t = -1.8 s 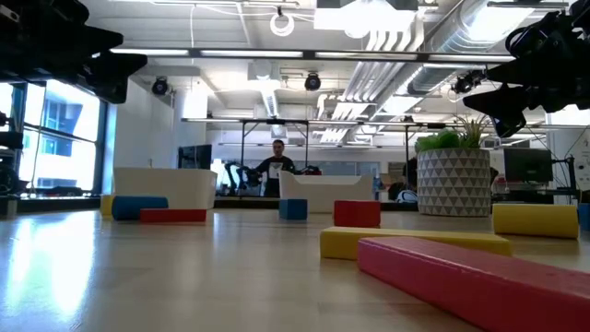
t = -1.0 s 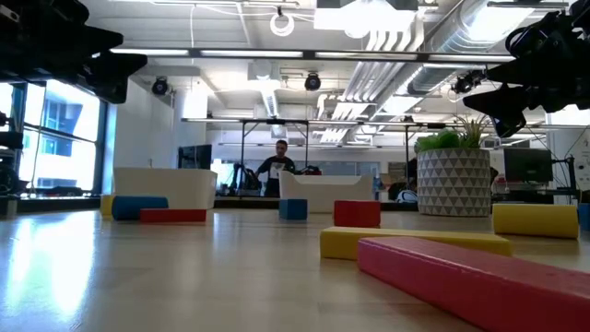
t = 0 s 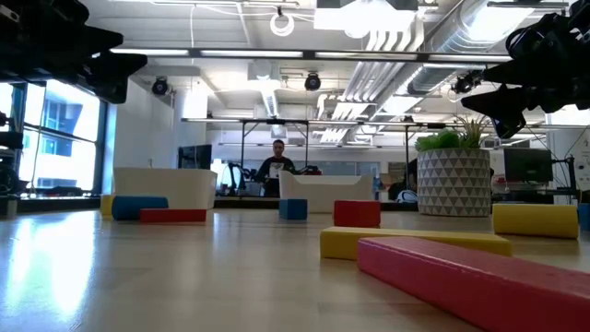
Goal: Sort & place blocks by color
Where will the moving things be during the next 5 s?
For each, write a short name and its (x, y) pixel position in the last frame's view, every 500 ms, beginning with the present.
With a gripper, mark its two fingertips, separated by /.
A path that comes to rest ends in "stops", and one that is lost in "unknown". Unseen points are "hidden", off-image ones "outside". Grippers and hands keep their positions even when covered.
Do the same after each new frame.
robot's left gripper: (144, 58)/(123, 40) (144, 58)/(123, 40) (144, 58)/(123, 40) (149, 59)/(132, 42) (151, 58)/(135, 34) (150, 58)/(135, 33) (150, 59)/(135, 33) (150, 63)/(135, 38) (152, 66)/(139, 40) stops
robot's right gripper: (480, 80)/(463, 102) (480, 80)/(463, 102) (481, 80)/(463, 102) (480, 80)/(463, 103) (476, 39)/(459, 69) outside/(459, 25) (477, 44)/(476, 76) (510, 115)/(515, 139) (515, 179)/(522, 188) (539, 234)/(543, 232) (538, 239)/(540, 237)

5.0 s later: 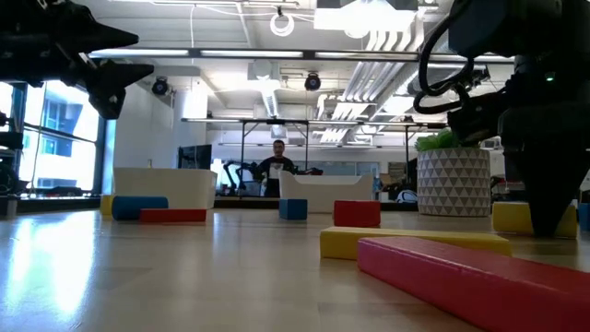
yellow cylinder block: (535, 219) (415, 164) (360, 146) (348, 153) (336, 160) hidden hidden hidden hidden hidden hidden
robot's left gripper: (152, 67)/(139, 42) (153, 74)/(141, 50) (153, 83)/(142, 63) (154, 83)/(142, 64) (155, 83)/(144, 65) (155, 82)/(144, 65) (157, 77)/(149, 61) (163, 80)/(163, 67) (169, 115)/(173, 106) (159, 162)/(166, 156) (144, 196)/(151, 195)
robot's right gripper: (538, 239)/(540, 237) (405, 180)/(410, 186) (318, 101)/(323, 105) (320, 90)/(326, 91) (325, 159)/(330, 160) (327, 173)/(335, 174) (324, 164)/(335, 164) (320, 130)/(331, 131) (322, 118)/(332, 119) (330, 122)/(340, 121) (331, 122)/(341, 122)

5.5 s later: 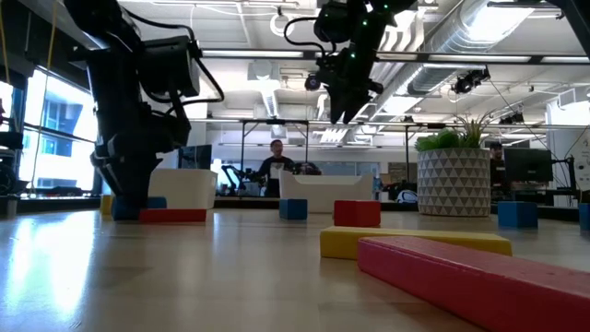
blue cylinder block: (140, 207) (141, 205) (149, 178) hidden hidden hidden hidden hidden hidden hidden hidden
robot's left gripper: (135, 213)/(141, 214) (137, 212)/(140, 213) (150, 184)/(154, 183) (124, 145)/(124, 136) (21, 115)/(12, 96) outside outside outside outside outside outside
robot's right gripper: (333, 123)/(344, 123) (324, 117)/(333, 118) (336, 114)/(342, 117) (363, 108)/(361, 114) (373, 112)/(357, 114) (368, 149)/(345, 145) (360, 167)/(337, 162) (366, 190)/(343, 184) (361, 200)/(339, 194) (363, 215)/(340, 210) (363, 225)/(346, 221)

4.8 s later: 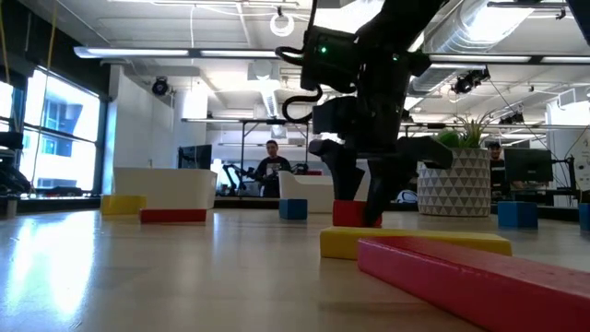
red rectangular block: (357, 214) (343, 199) (325, 180) (285, 128) (254, 91) (238, 76) (227, 64) (225, 64) (223, 60) (221, 59) (222, 73)
robot's left gripper: outside outside outside (7, 47)/outside (155, 81)/(147, 59) (194, 66)/(189, 52) (207, 58)/(204, 43) (207, 57)/(203, 42) (211, 58)/(207, 44) (215, 60)/(213, 48) (213, 66)/(211, 60)
robot's right gripper: (364, 226)/(342, 220) (359, 224)/(349, 221) (319, 188)/(314, 188) (269, 125)/(267, 127) (246, 97)/(247, 102) (226, 76)/(227, 82) (215, 62)/(217, 70) (217, 68)/(220, 75) (211, 59)/(214, 67) (210, 59)/(213, 66) (211, 60)/(219, 76)

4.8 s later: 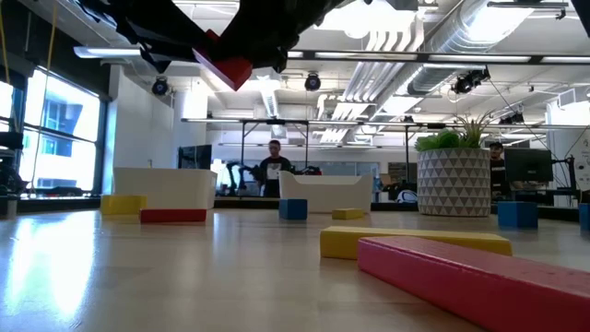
red rectangular block: (222, 60) (221, 91) (218, 106) (195, 131) (181, 151) hidden hidden hidden hidden hidden hidden
small flat yellow block: (348, 214) (348, 214) (348, 214) (348, 214) (348, 214) (348, 214) (348, 214) (348, 214) (348, 214) (345, 208) (342, 198)
robot's left gripper: (215, 57)/(213, 50) (212, 87)/(213, 85) (211, 102)/(215, 100) (187, 125)/(193, 124) (175, 150)/(182, 150) (168, 152)/(180, 152) (188, 134)/(198, 129) (204, 93)/(210, 82) (209, 79)/(213, 64) stops
robot's right gripper: (210, 58)/(214, 68) (236, 94)/(249, 103) (260, 115)/(270, 120) (272, 128)/(284, 132) (314, 150)/(315, 151) (357, 160)/(339, 160) (362, 185)/(342, 180) (361, 204)/(341, 198) (360, 221)/(341, 214) (360, 223)/(355, 222) (348, 208)/(346, 207)

